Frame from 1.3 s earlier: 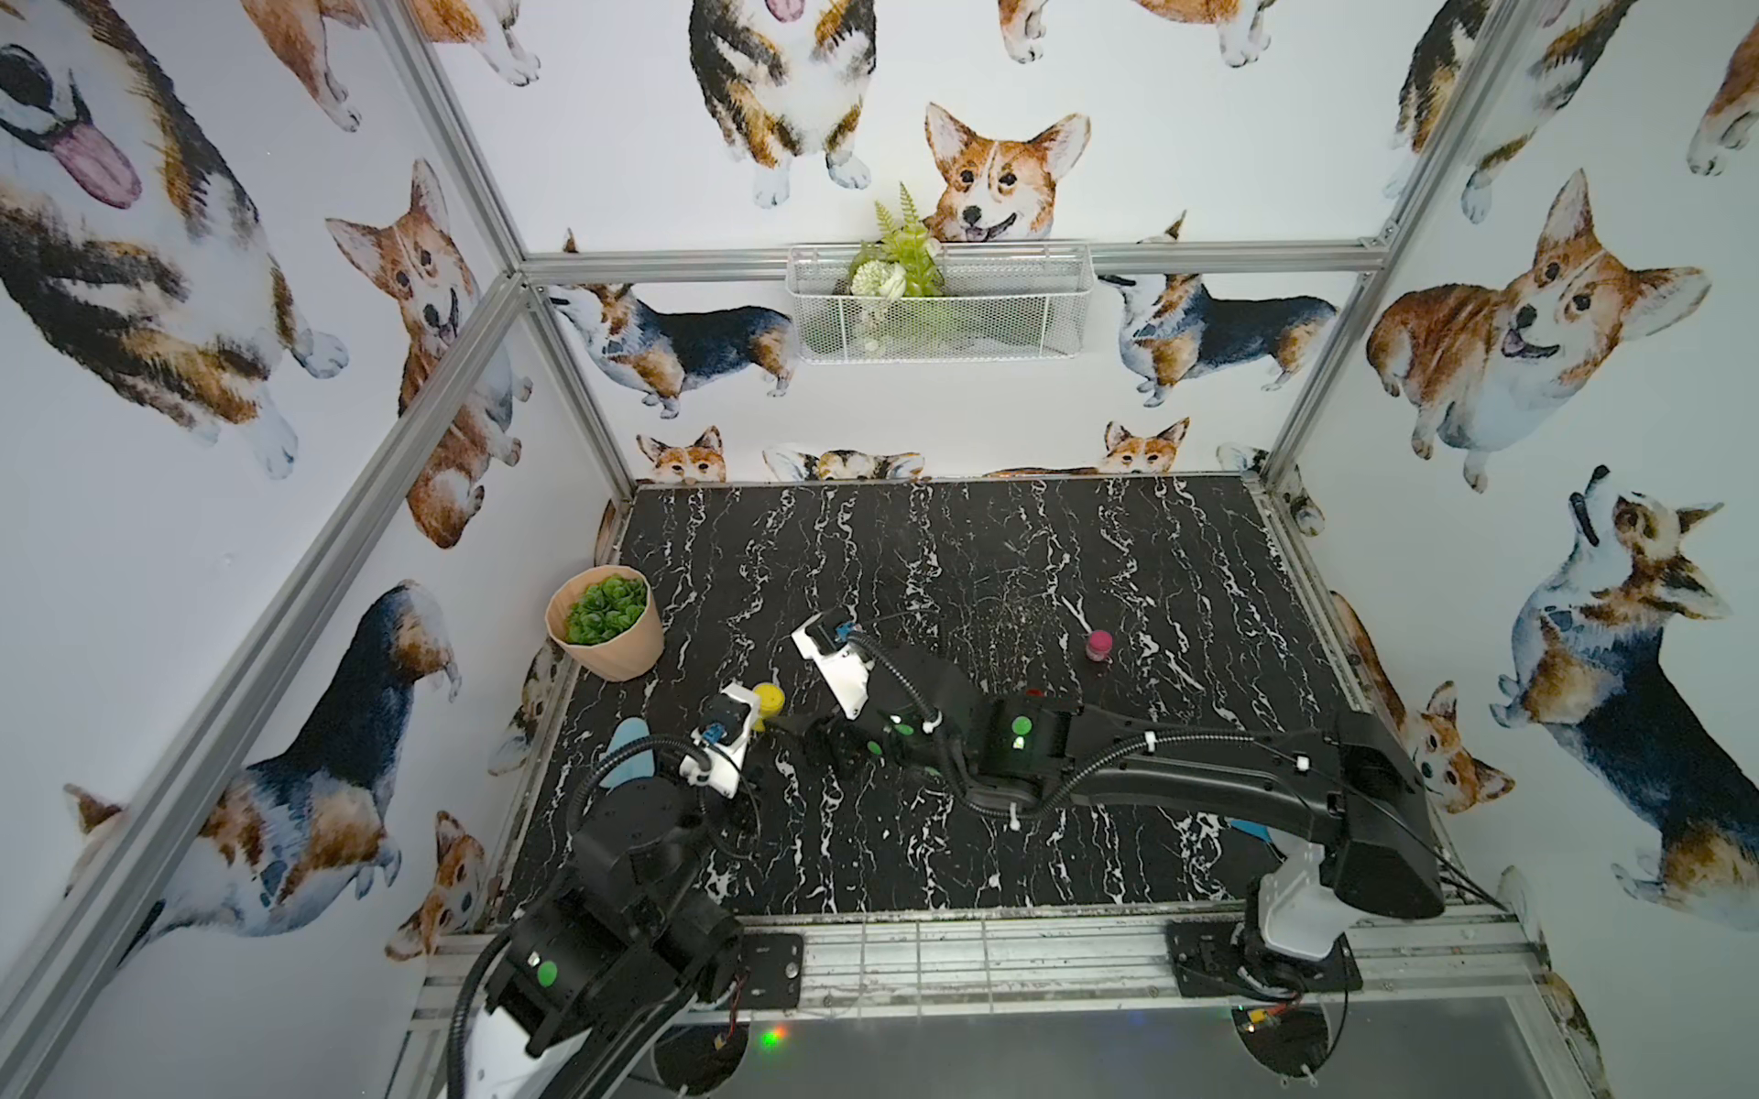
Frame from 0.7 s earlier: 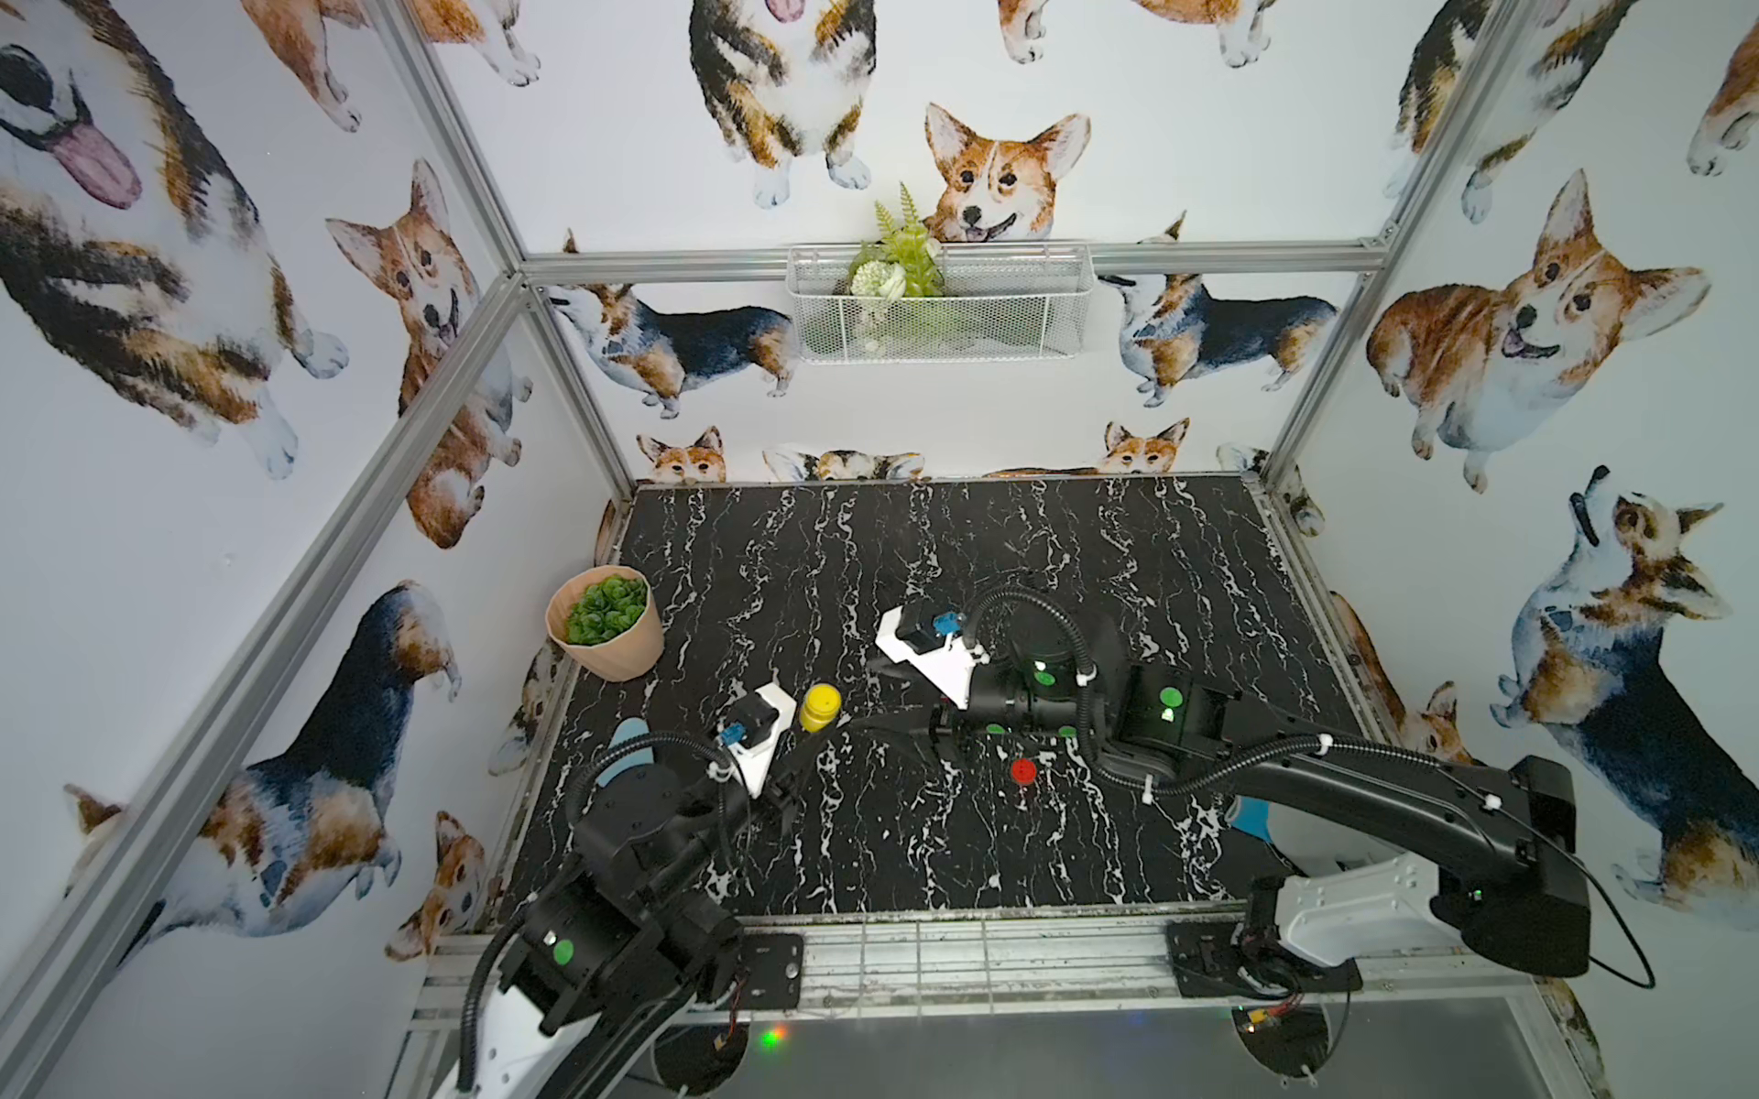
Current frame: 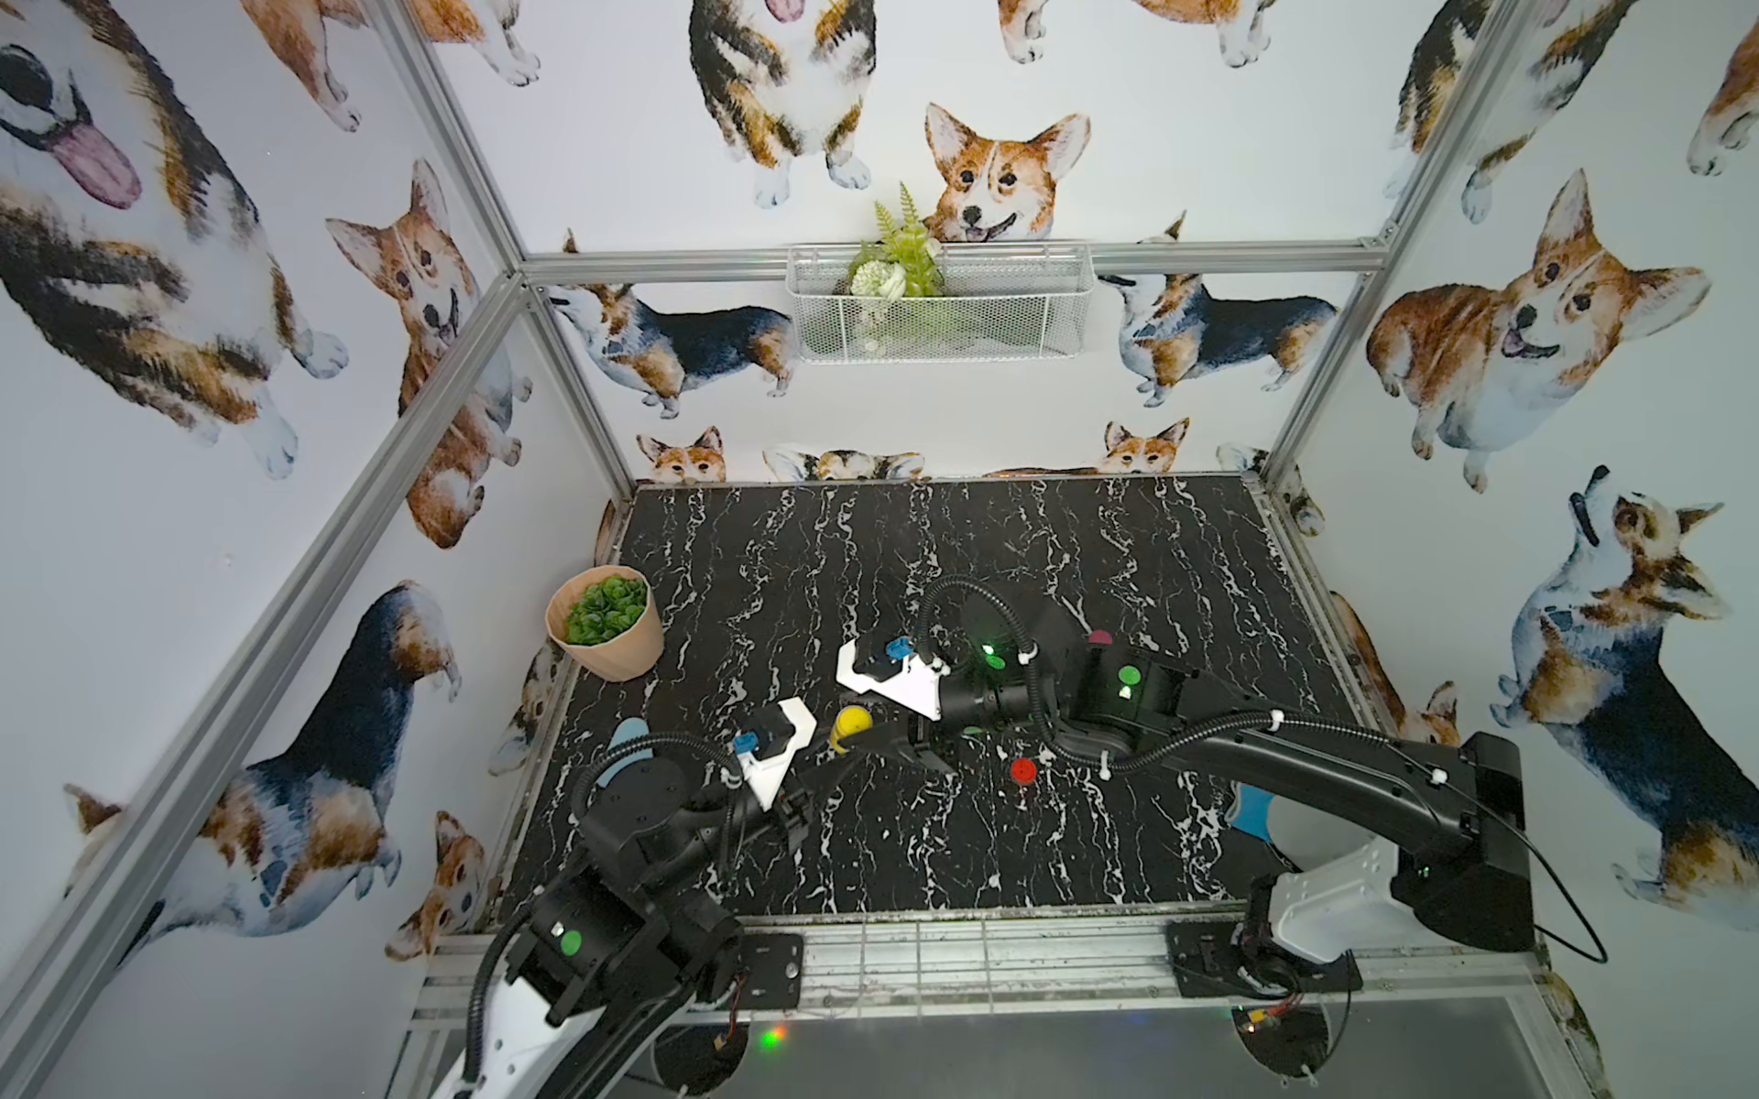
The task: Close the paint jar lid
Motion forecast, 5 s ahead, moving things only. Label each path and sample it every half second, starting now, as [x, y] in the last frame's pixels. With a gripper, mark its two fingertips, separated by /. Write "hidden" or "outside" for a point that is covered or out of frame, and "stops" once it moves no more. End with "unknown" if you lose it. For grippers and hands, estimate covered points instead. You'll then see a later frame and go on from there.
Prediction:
yellow paint jar with lid: [849, 728] [816, 717] [783, 706] [750, 695] [787, 700] [820, 706] [834, 717] [822, 713] [803, 703] [842, 669] [952, 609]
left gripper: [836, 731]/[855, 745] [803, 721]/[824, 733] [771, 711]/[792, 721] [739, 701]/[761, 709] [774, 705]/[798, 716] [806, 711]/[831, 725] [821, 720]/[843, 736] [803, 717]/[832, 735] [767, 717]/[815, 745] [763, 724]/[817, 750] [772, 728]/[830, 750]
right gripper: [844, 742]/[855, 706] [812, 730]/[824, 698] [780, 718]/[794, 690] [748, 706]/[764, 681] [801, 715]/[821, 674] [840, 726]/[861, 671] [826, 737]/[842, 686] [814, 725]/[827, 691] [794, 714]/[808, 684] [834, 680]/[850, 653] [944, 620]/[964, 599]

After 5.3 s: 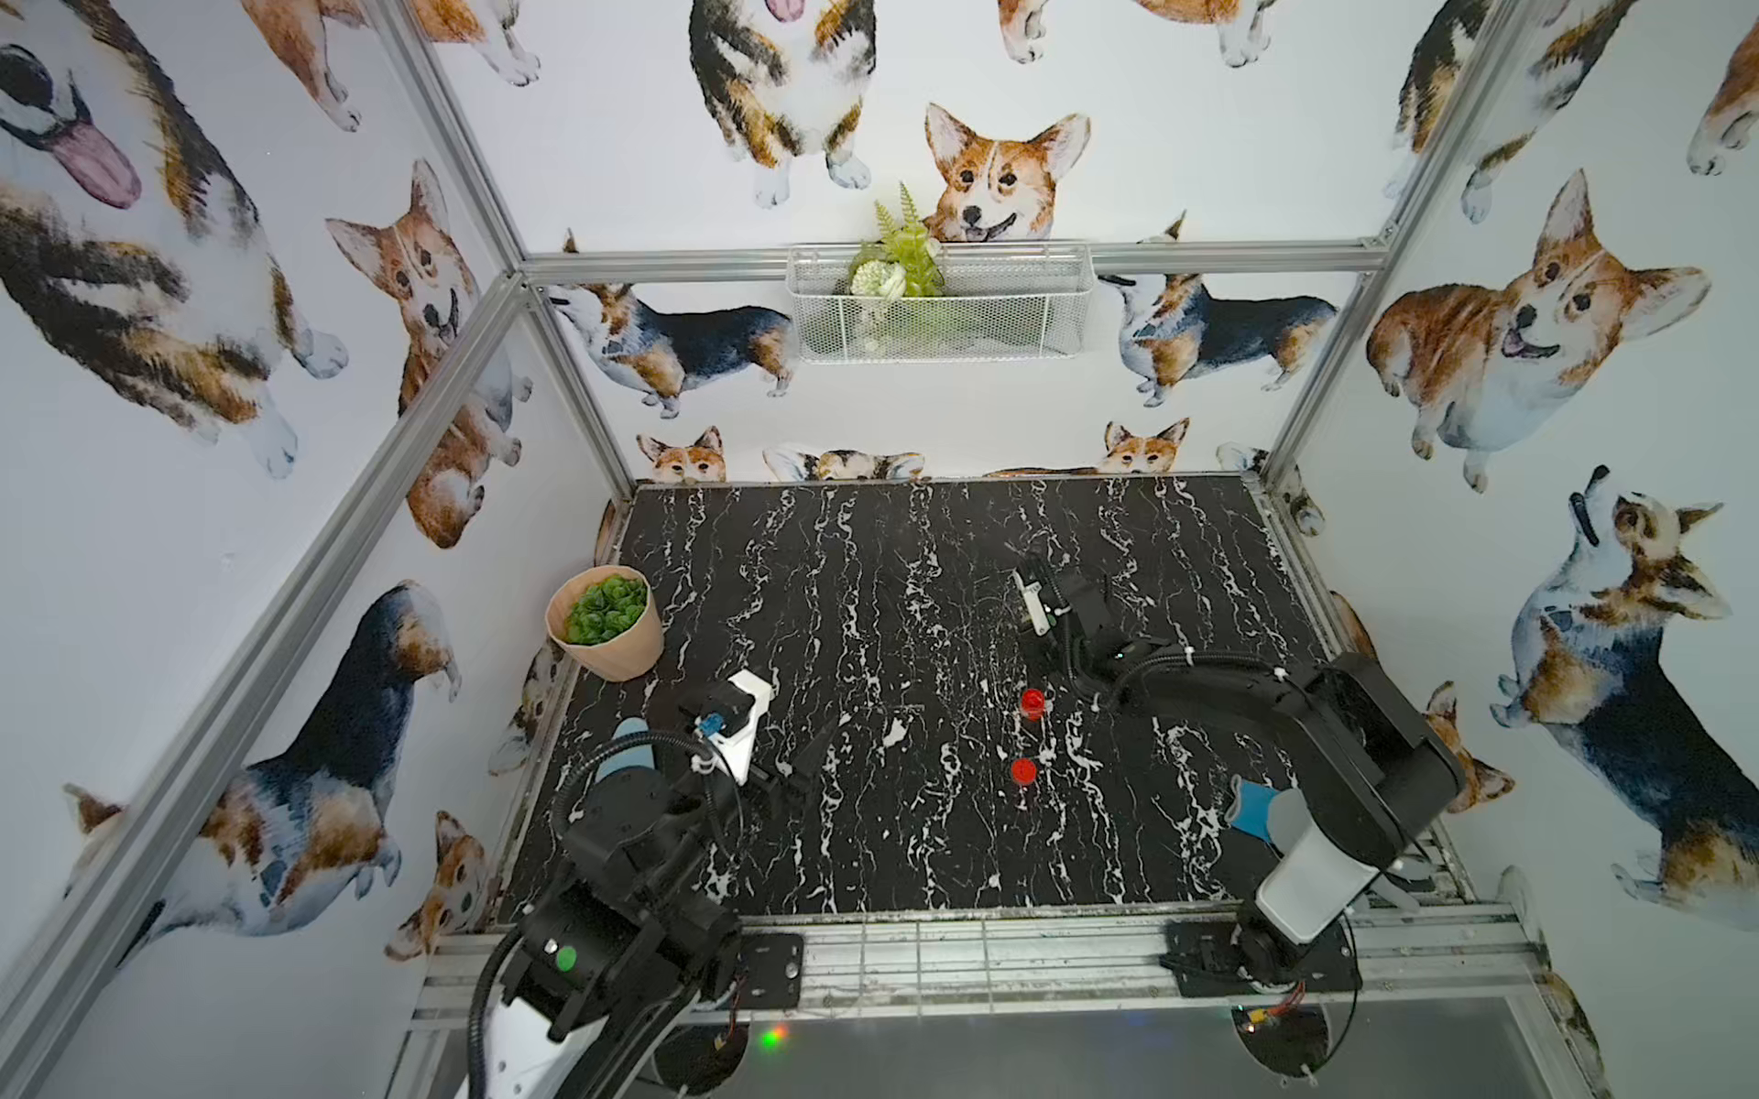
red paint jar: [1031, 703] [1031, 703] [1031, 703] [1031, 703] hidden hidden hidden hidden hidden hidden [970, 651]
left gripper: [772, 725]/[830, 750] [781, 718]/[840, 736] [787, 705]/[844, 721] [767, 687]/[821, 704] [774, 686]/[825, 703] [793, 692]/[842, 708] [794, 692]/[844, 709] [794, 692]/[844, 709] [794, 692]/[844, 709] [796, 694]/[844, 713] [815, 721]/[860, 743]
right gripper: [1023, 626]/[1044, 613] [1024, 630]/[1048, 618] [1021, 633]/[1051, 620] [1014, 668]/[1049, 653] [1013, 696]/[1049, 681] [1014, 709]/[1050, 690] [1014, 712]/[1050, 697] [1016, 712]/[1048, 698] [1019, 712]/[1045, 698] [1018, 708]/[1042, 694] [979, 676]/[997, 656]

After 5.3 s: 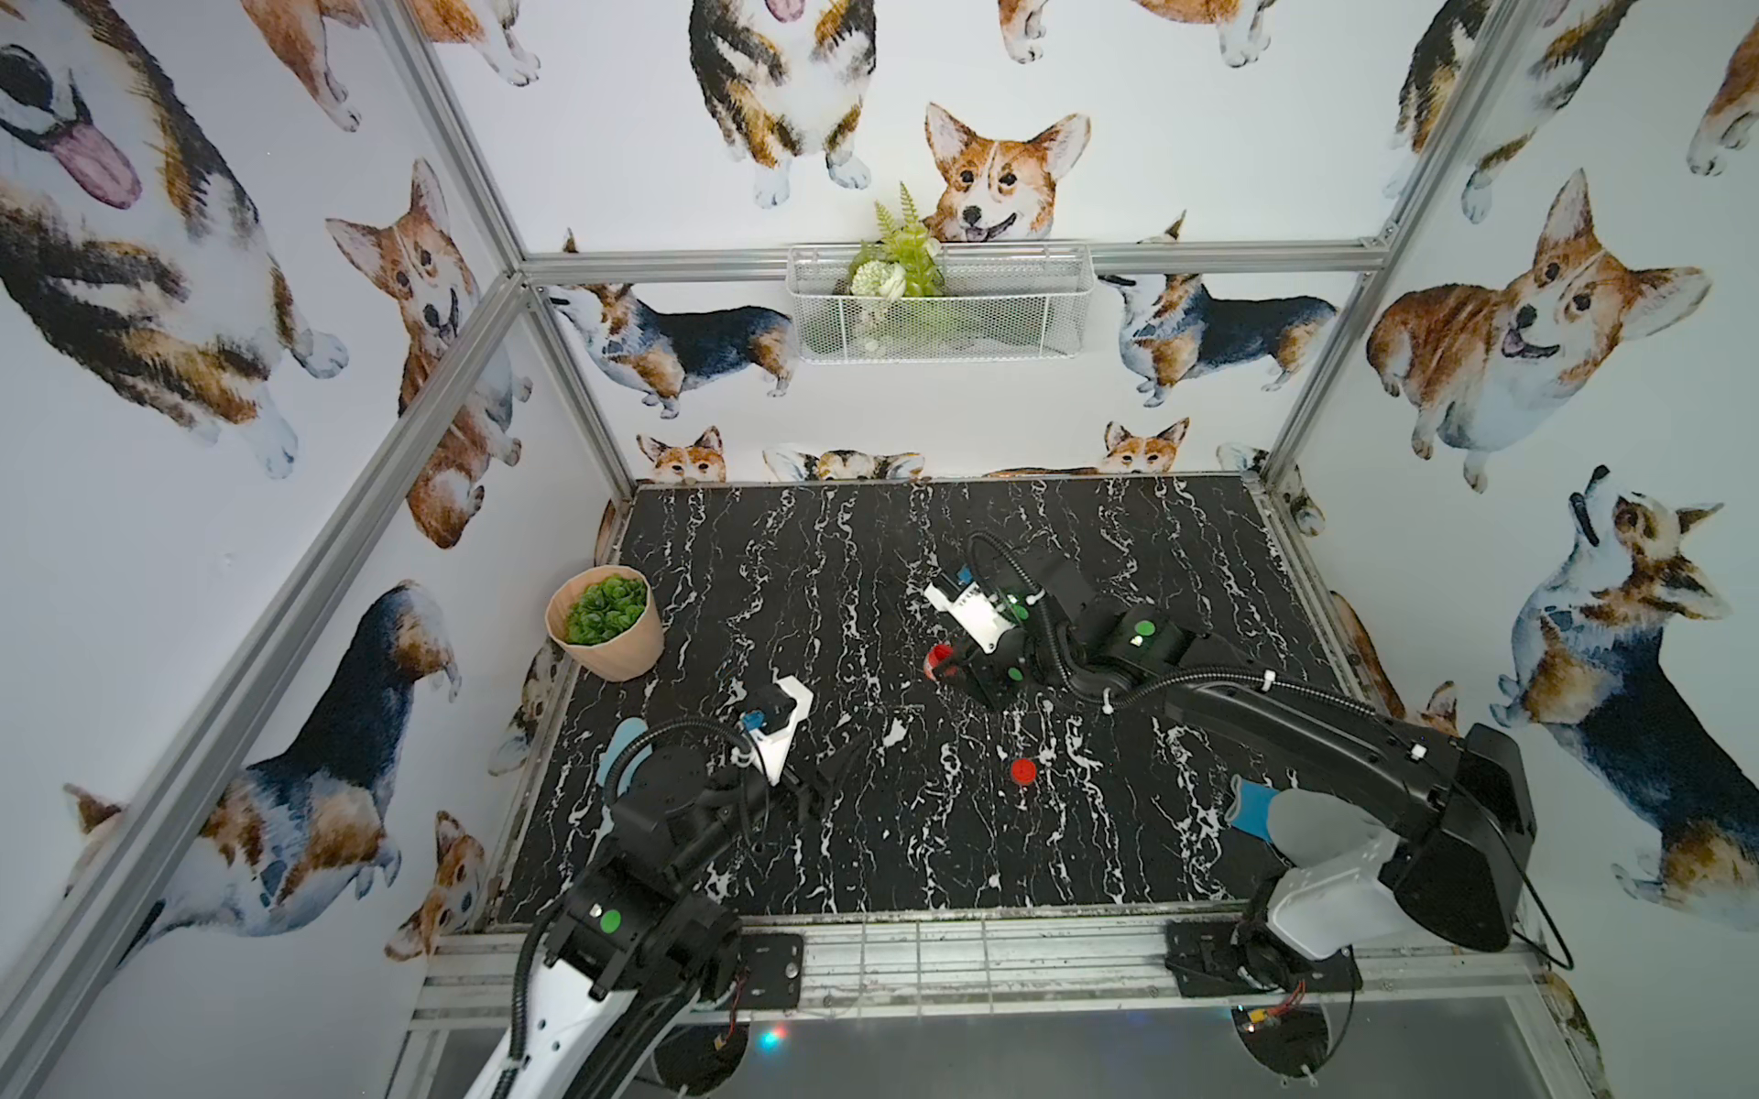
red paint jar: [940, 659] [898, 674] [855, 688] [825, 699] [817, 700] [814, 701] [817, 705] [819, 713] stops
left gripper: [814, 731]/[860, 758] [806, 726]/[851, 753] [799, 721]/[842, 748] [794, 714]/[835, 741] [792, 707]/[833, 731] [797, 704]/[828, 721] [803, 708]/[826, 723] [805, 716]/[827, 731] stops
right gripper: [934, 673]/[951, 651] [894, 688]/[910, 666] [854, 702]/[868, 680] [825, 712]/[838, 690] [817, 714]/[831, 692] [816, 717]/[830, 690] [840, 720]/[858, 682] [918, 740]/[944, 707] [1009, 773]/[1042, 754] stops

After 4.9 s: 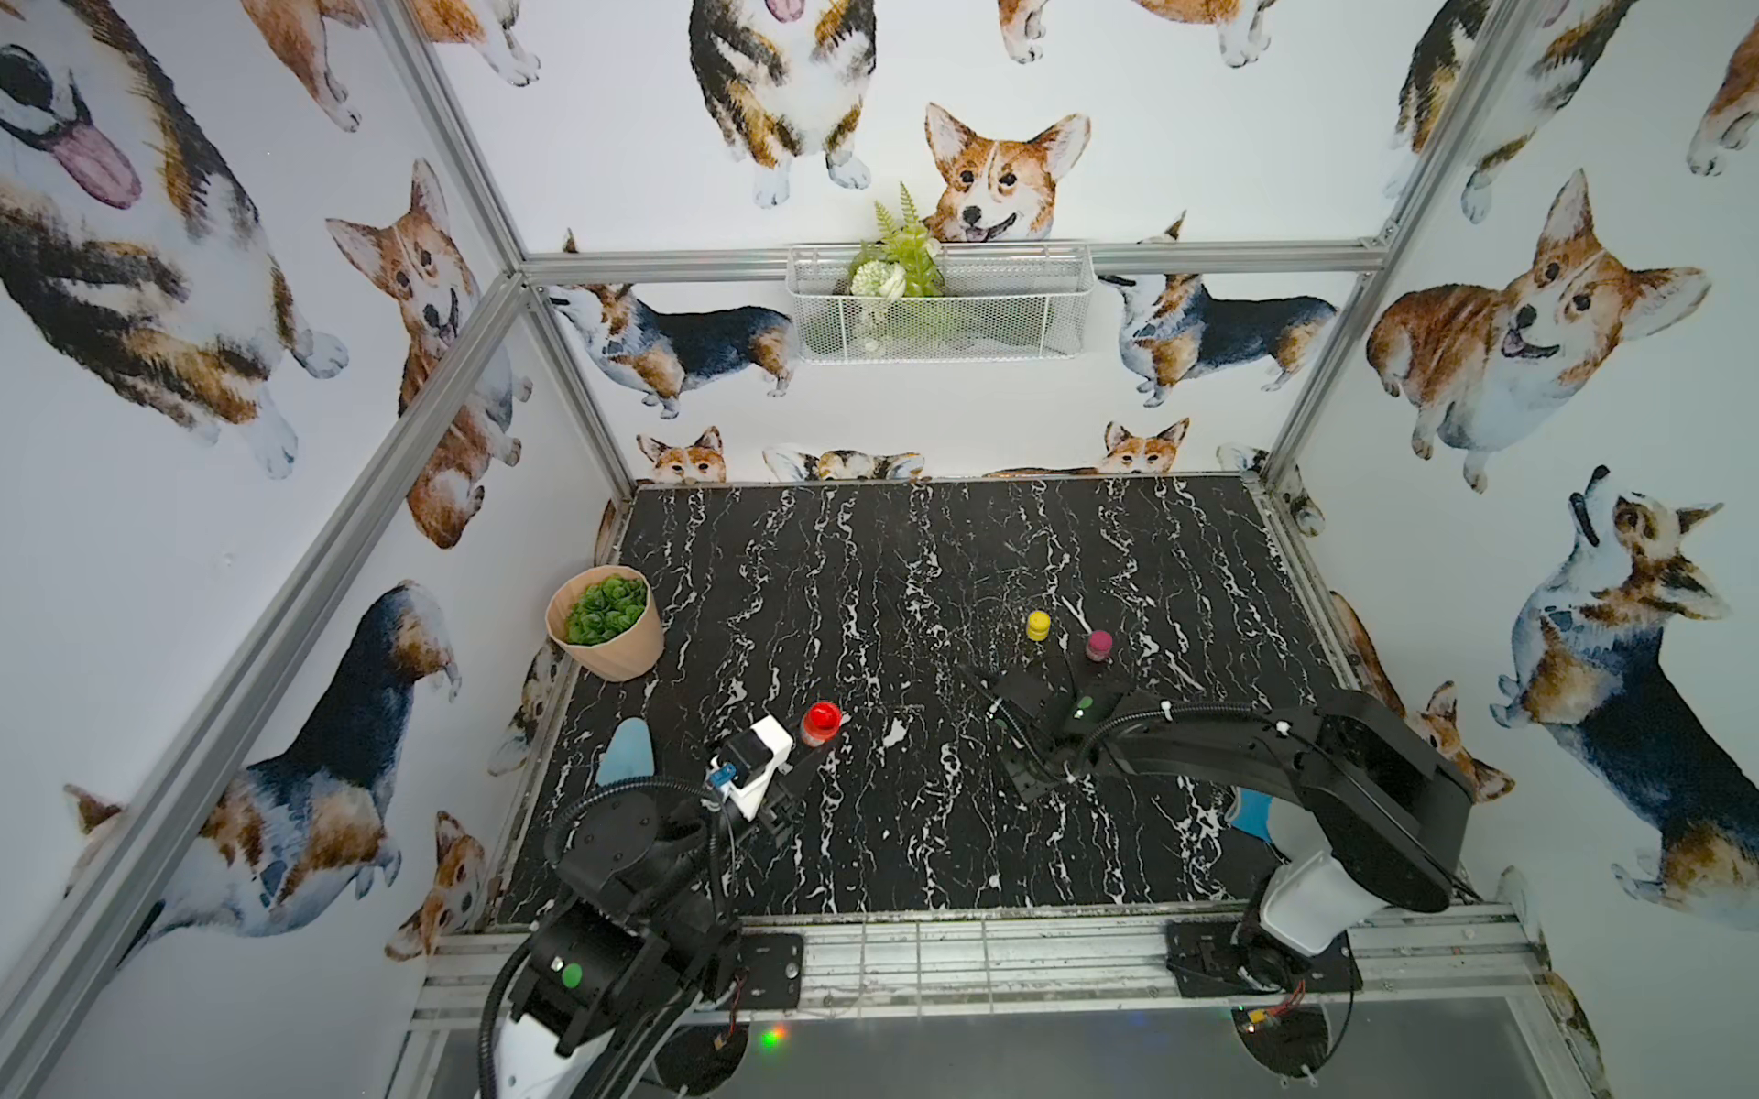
red jar lid: hidden hidden hidden [932, 684] [902, 698] [872, 712] [858, 720] [853, 724] [846, 723] stops
right gripper: [1014, 783]/[1036, 764] [1014, 780]/[1033, 764] [1000, 764]/[1018, 746] [929, 698]/[940, 673] [900, 712]/[909, 687] [872, 725]/[878, 701] [858, 734]/[863, 708] [853, 738]/[858, 711] [846, 736]/[852, 709] stops

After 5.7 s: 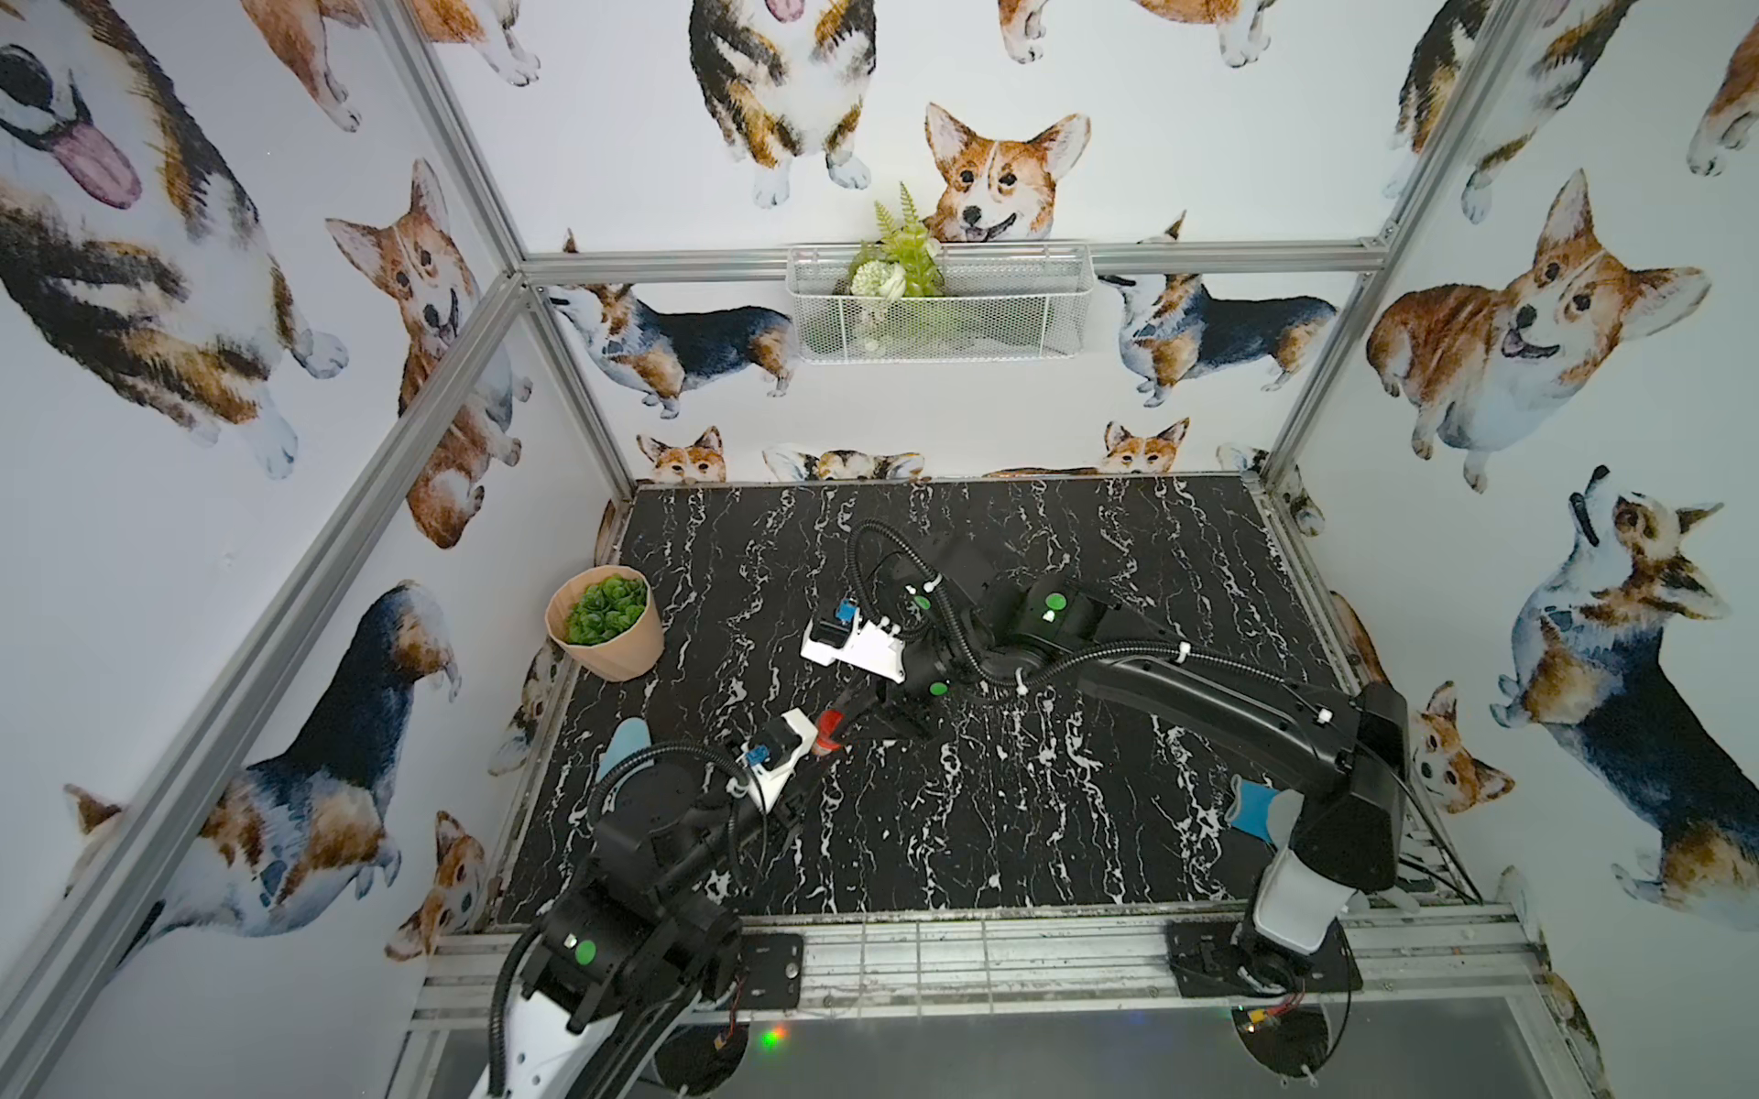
right gripper: [830, 736]/[836, 709] [815, 741]/[822, 715] [801, 746]/[810, 720] [803, 749]/[812, 720] [835, 742]/[846, 704] [867, 735]/[880, 689] [849, 755]/[857, 710] [847, 754]/[856, 718] [844, 751]/[852, 721] [838, 747]/[847, 717] [831, 745]/[839, 715]

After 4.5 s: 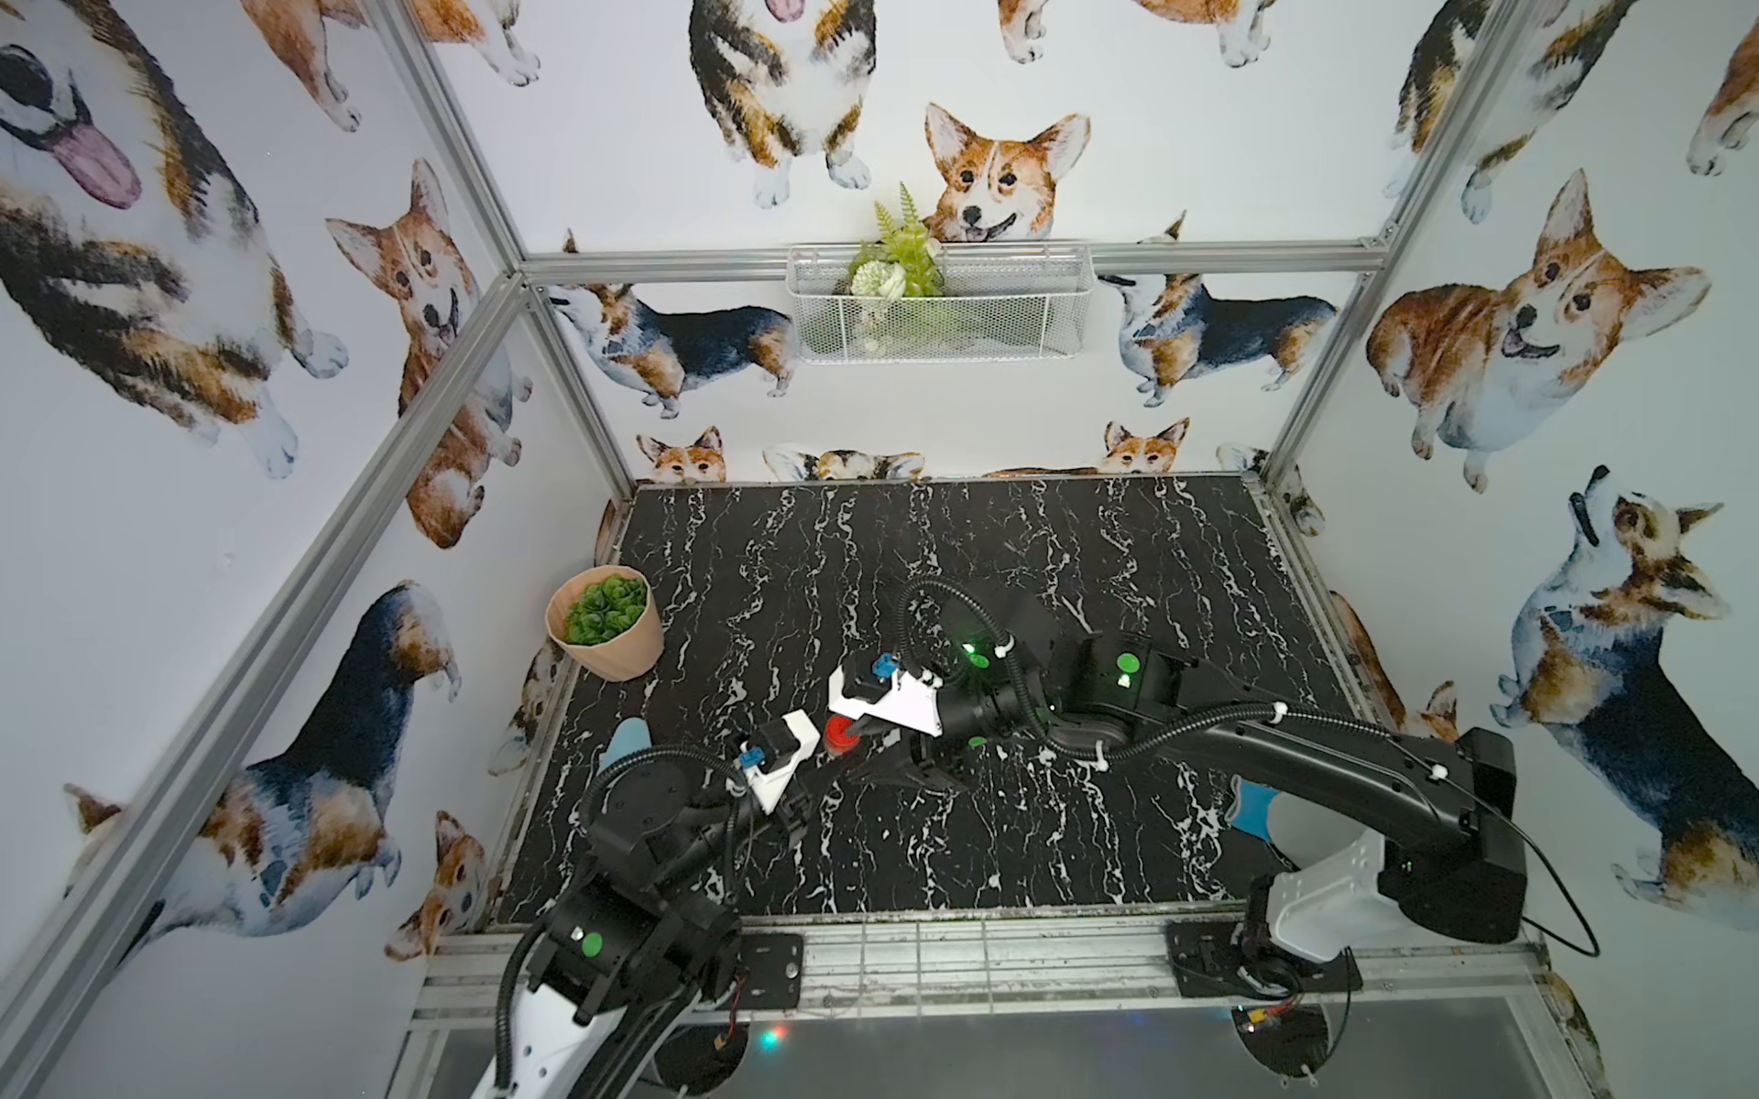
red paint jar: [838, 736] [831, 734] [824, 733] [816, 731] [776, 717] [783, 709] [830, 731] [841, 745] [841, 745] [822, 738] [804, 732]
red jar lid: [841, 734] [834, 731] [826, 728] [819, 725] [778, 712] [786, 706] [833, 725] [844, 739] [844, 739] [825, 733] [806, 727]
left gripper: [825, 736]/[844, 753] [818, 734]/[837, 751] [812, 733]/[831, 749] [805, 731]/[825, 747] [765, 717]/[786, 729] [770, 712]/[792, 725] [816, 731]/[838, 747] [827, 745]/[847, 761] [827, 745]/[847, 761] [809, 738]/[829, 755] [790, 732]/[812, 749]
right gripper: [838, 747]/[847, 717] [831, 745]/[839, 715] [824, 744]/[832, 713] [816, 742]/[825, 712] [773, 726]/[788, 700] [802, 739]/[827, 703] [852, 745]/[866, 687] [844, 764]/[852, 706] [838, 761]/[847, 717] [820, 752]/[829, 715] [801, 744]/[812, 712]

